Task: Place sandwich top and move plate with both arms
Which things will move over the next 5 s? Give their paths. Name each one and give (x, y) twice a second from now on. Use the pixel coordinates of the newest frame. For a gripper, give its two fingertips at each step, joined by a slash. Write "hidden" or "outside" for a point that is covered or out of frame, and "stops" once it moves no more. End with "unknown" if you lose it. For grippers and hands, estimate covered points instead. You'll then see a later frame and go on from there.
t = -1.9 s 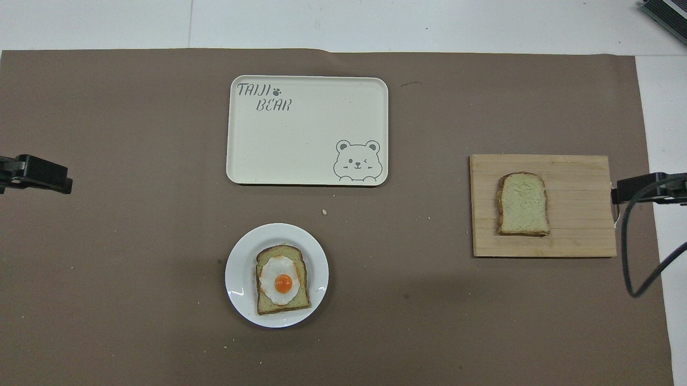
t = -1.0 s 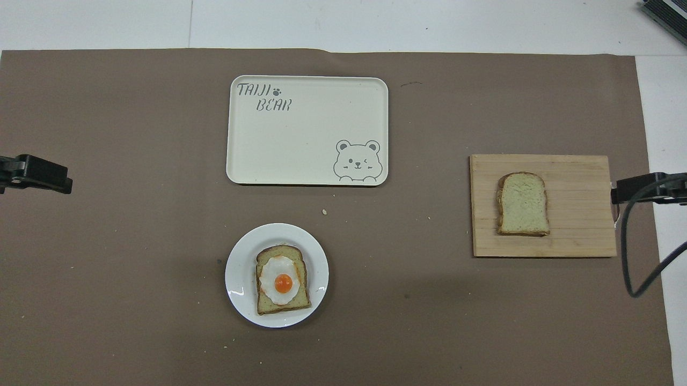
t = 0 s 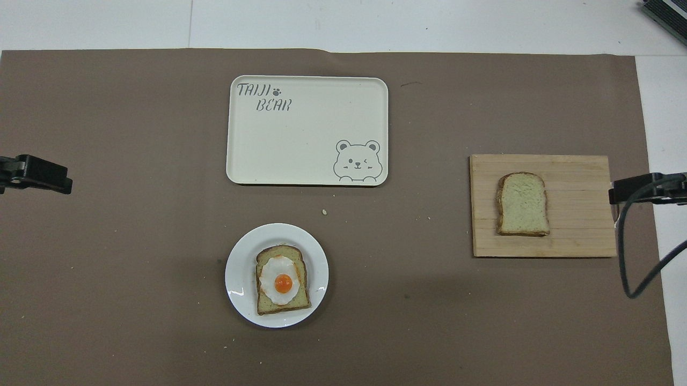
plain bread slice: (523, 204) (523, 204) (523, 204) (523, 204) (523, 204) (523, 204) (523, 203) (524, 203) (525, 200) (527, 198) (504, 204)
robot's right gripper: (677, 197)/(613, 196) (645, 179)/(587, 180) (613, 179)/(564, 180) (585, 190)/(544, 190) (576, 197)/(541, 197) (562, 200)/(529, 201) (548, 202)/(529, 202) (542, 201)/(537, 201) (542, 198)/(539, 198) (548, 194)/(546, 194) (527, 197)/(524, 198)

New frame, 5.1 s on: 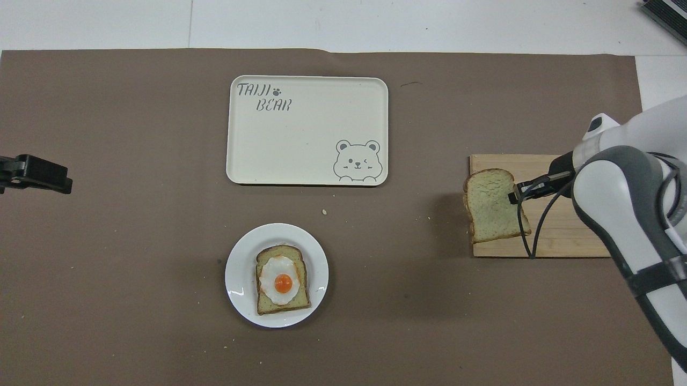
plain bread slice: (495, 206) (420, 214) (347, 237) (306, 259) (278, 275) stops
robot's left gripper: (59, 187)/outside (59, 187)/outside (59, 187)/outside (73, 188)/(12, 187) (93, 189)/(39, 190) (114, 199)/(66, 200) (120, 205)/(81, 204) (159, 223)/(128, 223) (197, 254)/(174, 253) (233, 274)/(214, 272) (242, 283)/(231, 282)
robot's right gripper: (514, 198)/(511, 199) (441, 207)/(438, 208) (371, 229)/(368, 230) (315, 263)/(312, 264) (300, 271)/(297, 272) (289, 274)/(286, 274) (308, 260)/(289, 262) (356, 216)/(315, 219) (409, 209)/(364, 211) (479, 213)/(431, 215) (580, 198)/(527, 195)

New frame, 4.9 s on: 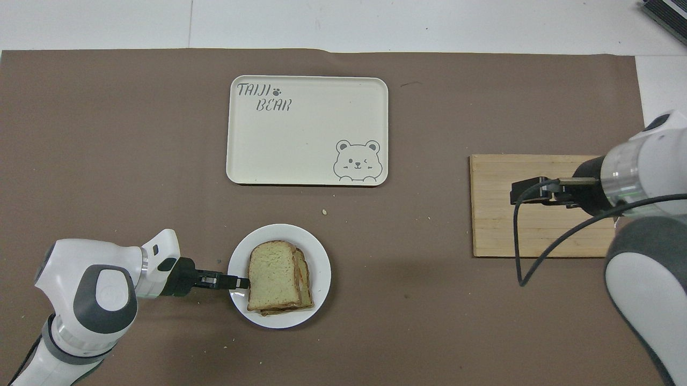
plain bread slice: (275, 276) (279, 276) (279, 269) (277, 251) (272, 219) (271, 167) (278, 131) (283, 121) (295, 125) (304, 131) (304, 131)
white round plate: (279, 276) (283, 277) (284, 270) (282, 252) (278, 221) (276, 169) (282, 133) (285, 123) (297, 127) (307, 132) (307, 132)
bread slice with fried egg: (284, 280) (289, 281) (289, 274) (288, 258) (285, 227) (285, 176) (291, 140) (295, 130) (306, 134) (315, 138) (315, 138)
robot's left gripper: (242, 282)/(230, 281) (239, 284)/(236, 283) (238, 280)/(236, 280) (227, 263)/(226, 263) (228, 233)/(227, 234) (223, 183)/(222, 184) (239, 151)/(239, 152) (255, 140)/(254, 141) (267, 143)/(262, 147) (242, 121)/(221, 133) (203, 126)/(169, 134)
robot's right gripper: (568, 201)/(515, 198) (647, 188)/(587, 185) (681, 185)/(614, 183) (680, 193)/(613, 193) (684, 195)/(618, 194) outside/(631, 193) stops

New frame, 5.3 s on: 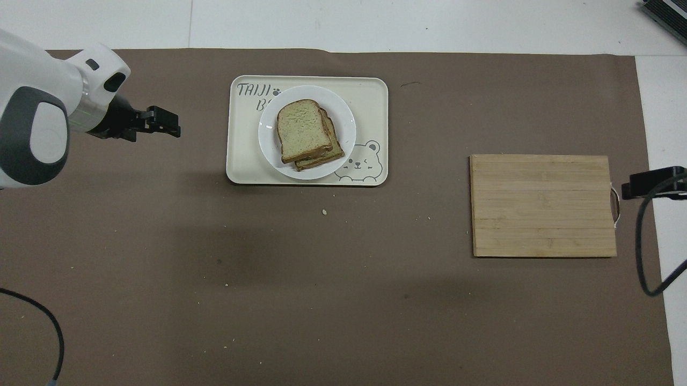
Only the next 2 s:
robot's left gripper: (171, 132)/(130, 137) (97, 140)/(42, 144) (60, 171)/outside (59, 179)/outside (57, 179)/outside

